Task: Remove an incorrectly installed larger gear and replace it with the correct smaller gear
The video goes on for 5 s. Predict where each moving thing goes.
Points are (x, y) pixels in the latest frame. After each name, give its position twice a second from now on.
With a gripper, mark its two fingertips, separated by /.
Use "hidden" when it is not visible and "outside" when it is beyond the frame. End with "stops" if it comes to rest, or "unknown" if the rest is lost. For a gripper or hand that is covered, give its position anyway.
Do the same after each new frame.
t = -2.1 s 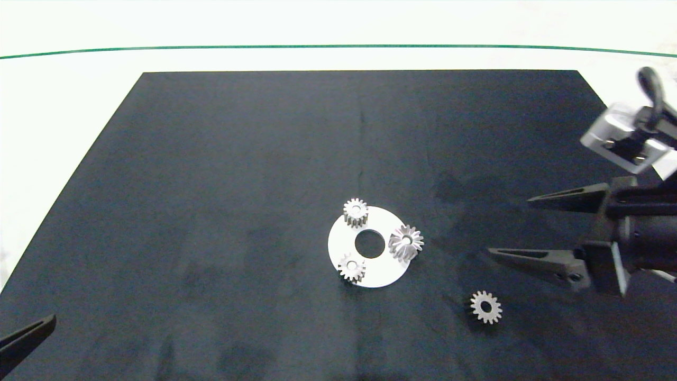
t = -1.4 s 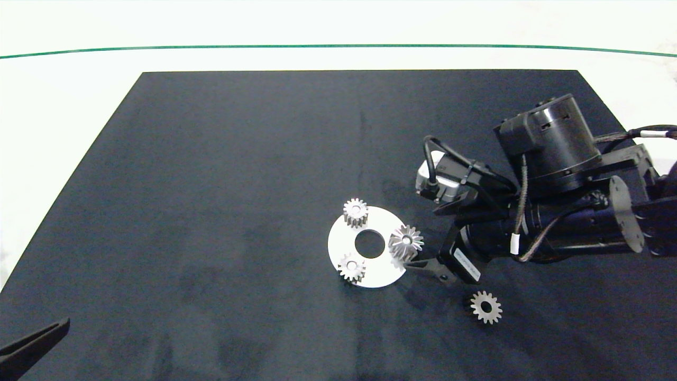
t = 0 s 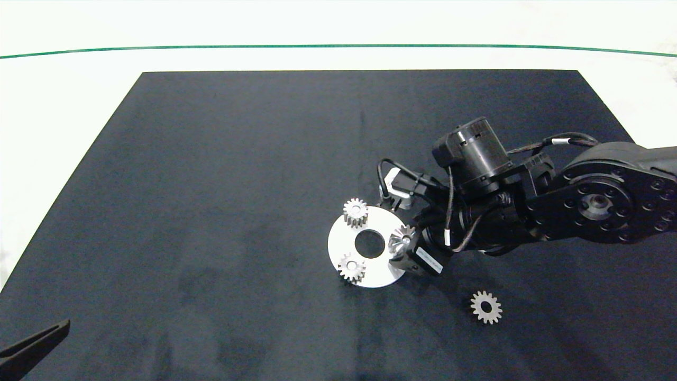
larger silver gear: (405, 243) (405, 243) (405, 243) (406, 245) (407, 246) (419, 237) (455, 216) (495, 204) (524, 216) (525, 230) (526, 235)
robot's right gripper: (392, 256)/(414, 217) (394, 252)/(412, 220) (392, 251)/(405, 225) (394, 248)/(403, 230) (397, 252)/(403, 237) (397, 245)/(403, 230) (410, 221)/(419, 206) (487, 204)/(499, 194) (509, 210)/(523, 203) (498, 239)/(547, 215) (498, 246)/(544, 219)

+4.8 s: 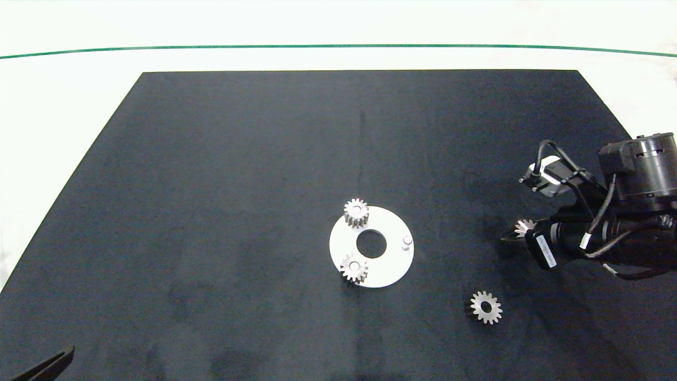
smaller grey gear: (484, 308) (484, 308) (484, 308) (484, 308) (484, 308) (484, 308) (484, 308) (484, 308) (484, 307) (482, 303) (466, 278)
robot's right gripper: (497, 238)/(546, 214) (514, 283)/(549, 240) (507, 310)/(531, 249) (484, 328)/(504, 263) (473, 330)/(493, 268) (477, 329)/(493, 276) (473, 325)/(487, 283) (473, 320)/(484, 288) (473, 313)/(481, 290) (473, 308)/(478, 295) (469, 287)/(476, 275)

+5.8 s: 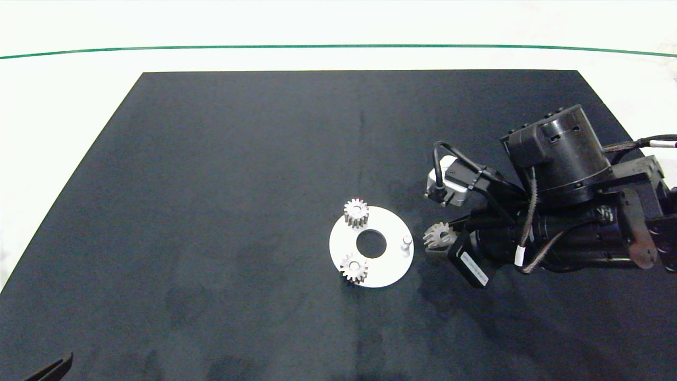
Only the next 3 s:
smaller grey gear: (440, 237) (426, 235) (411, 233) (409, 238) (407, 240) stops
robot's right gripper: (435, 242)/(443, 232) (414, 237)/(422, 227) (405, 236)/(412, 225) (402, 240)/(409, 229) (387, 258)/(419, 216) (387, 260)/(421, 215) (407, 225)/(454, 182)

